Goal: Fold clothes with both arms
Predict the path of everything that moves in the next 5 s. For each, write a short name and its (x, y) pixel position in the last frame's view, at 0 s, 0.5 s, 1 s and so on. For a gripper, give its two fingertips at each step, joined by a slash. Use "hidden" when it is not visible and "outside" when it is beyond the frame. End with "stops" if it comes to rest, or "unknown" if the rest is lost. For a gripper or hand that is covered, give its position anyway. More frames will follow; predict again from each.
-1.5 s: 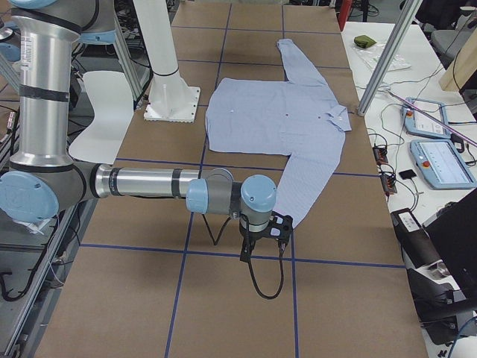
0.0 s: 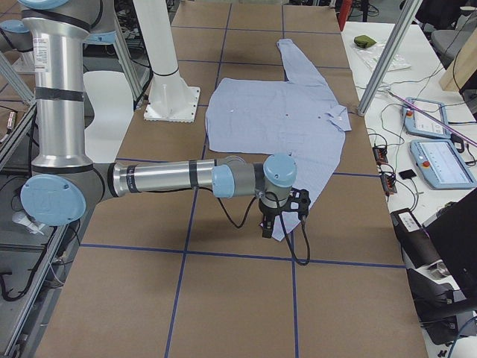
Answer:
robot's right gripper: (269, 207)/(266, 232) (262, 212)/(261, 235) (259, 213)/(258, 235) (266, 213)/(266, 234) (268, 213)/(268, 232) (266, 216)/(265, 234) (265, 220)/(264, 235) stops

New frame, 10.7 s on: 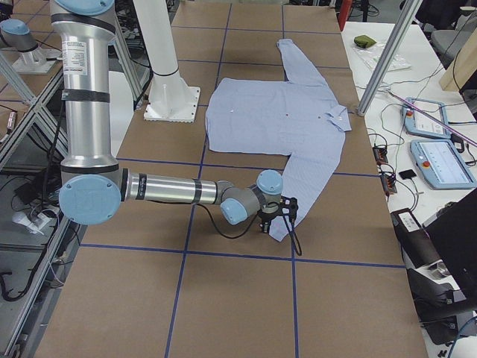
light blue long-sleeved shirt: (281, 125) (281, 125) (281, 125) (281, 124) (280, 121) (279, 118) (277, 114) stops
robot's right gripper: (266, 222)/(266, 230) (265, 225)/(264, 233) (265, 230)/(265, 230) (269, 226)/(269, 226) (285, 182)/(285, 182) (293, 116)/(293, 117) (297, 86)/(297, 86) (302, 81)/(302, 81) (298, 85)/(298, 85) (295, 80)/(296, 80) (294, 80)/(294, 80)

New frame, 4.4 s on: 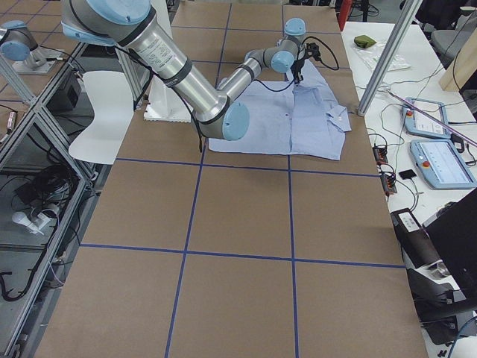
robot's left gripper: outside/(280, 1) outside/(280, 1) outside/(280, 2) outside/(280, 2) (283, 4)/(279, 9) (283, 16)/(282, 21) (283, 31)/(285, 35) (283, 36)/(285, 41) stops
robot's right gripper: (296, 81)/(296, 81) (295, 79)/(295, 80) (291, 84)/(291, 84) (288, 75)/(291, 81) (284, 68)/(289, 79) (287, 84)/(290, 96) (287, 103)/(292, 116) (288, 116)/(294, 131) stops

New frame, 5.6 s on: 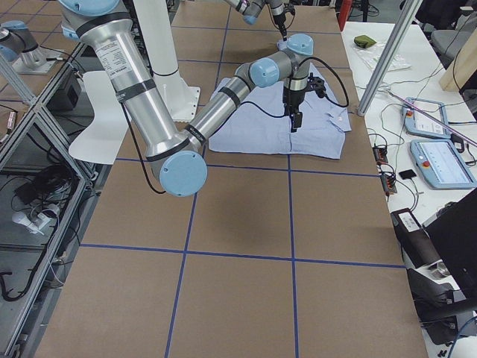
robot's left gripper: (284, 41)/(285, 42) (285, 41)/(285, 41) (291, 40)/(291, 40) (305, 37)/(305, 37) (309, 51)/(309, 51) (307, 62)/(308, 62) (306, 65)/(306, 65) (307, 68)/(307, 68) (308, 71)/(308, 71) (307, 76)/(307, 76) (306, 79)/(306, 79)
robot's right gripper: (287, 117)/(293, 132) (287, 117)/(293, 132) (282, 123)/(288, 138) (278, 140)/(284, 156) (276, 147)/(283, 165) (276, 149)/(282, 166) (276, 150)/(282, 167) stops

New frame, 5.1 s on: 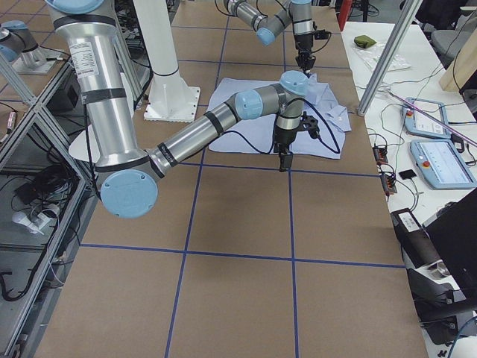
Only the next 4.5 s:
robot's left gripper: (306, 80)/(306, 80) (301, 93)/(302, 93) (295, 110)/(295, 110) (292, 115)/(292, 115) (291, 116)/(291, 116) (284, 109)/(289, 110) (272, 84)/(275, 86) (260, 59)/(260, 62) (257, 53)/(256, 56) (256, 53)/(255, 56)
robot's right gripper: (276, 153)/(282, 171) (276, 154)/(282, 171) (276, 154)/(282, 171) (276, 154)/(282, 172) (276, 154)/(282, 171) (275, 147)/(280, 165) (267, 136)/(269, 155) (238, 143)/(237, 160) (220, 141)/(217, 156) (213, 141)/(210, 156)

